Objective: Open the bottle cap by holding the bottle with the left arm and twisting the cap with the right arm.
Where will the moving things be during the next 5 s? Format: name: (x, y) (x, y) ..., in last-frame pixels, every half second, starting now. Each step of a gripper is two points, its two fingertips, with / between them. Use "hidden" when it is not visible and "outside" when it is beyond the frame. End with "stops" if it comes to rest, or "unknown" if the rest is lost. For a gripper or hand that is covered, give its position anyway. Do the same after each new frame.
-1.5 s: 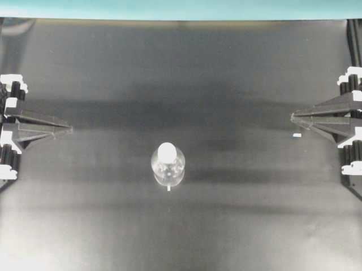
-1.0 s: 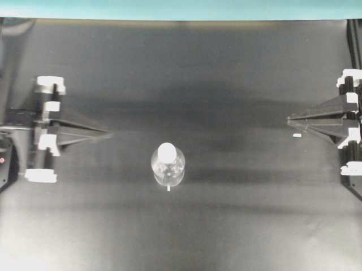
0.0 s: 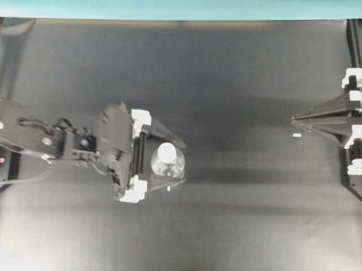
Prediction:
robot's left gripper: (193, 139)/(190, 180) (187, 151)/(186, 187) (185, 155)/(184, 189) (184, 158)/(183, 188) (183, 159)/(181, 189) (183, 160)/(181, 190) (183, 162)/(181, 192) stops
robot's right gripper: (299, 124)/(298, 118) (303, 125)/(303, 119) (304, 127)/(304, 121) (297, 139)/(297, 134) (248, 153)/(260, 119) (186, 166)/(209, 136) (152, 165)/(180, 138) (157, 162)/(177, 142) (165, 162)/(177, 146) (174, 156)/(175, 151) (170, 161)/(171, 146)

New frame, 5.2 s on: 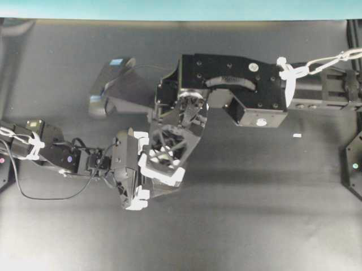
robot's right gripper: (167, 172)/(180, 134) (160, 169)/(181, 135) (164, 164)/(174, 146) (170, 166)/(168, 145) (181, 164)/(168, 147) (181, 163)/(169, 145) (184, 171)/(165, 134) (162, 162)/(181, 124) (155, 166)/(182, 137) (159, 160)/(179, 139) (160, 167)/(180, 145)

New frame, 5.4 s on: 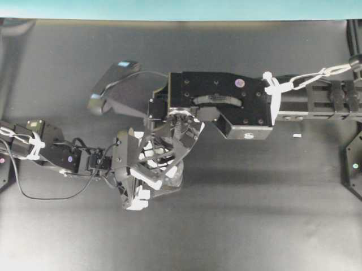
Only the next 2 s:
robot's right gripper: (165, 166)/(177, 148) (171, 168)/(167, 146) (180, 165)/(167, 147) (178, 165)/(166, 146) (186, 171)/(168, 135)

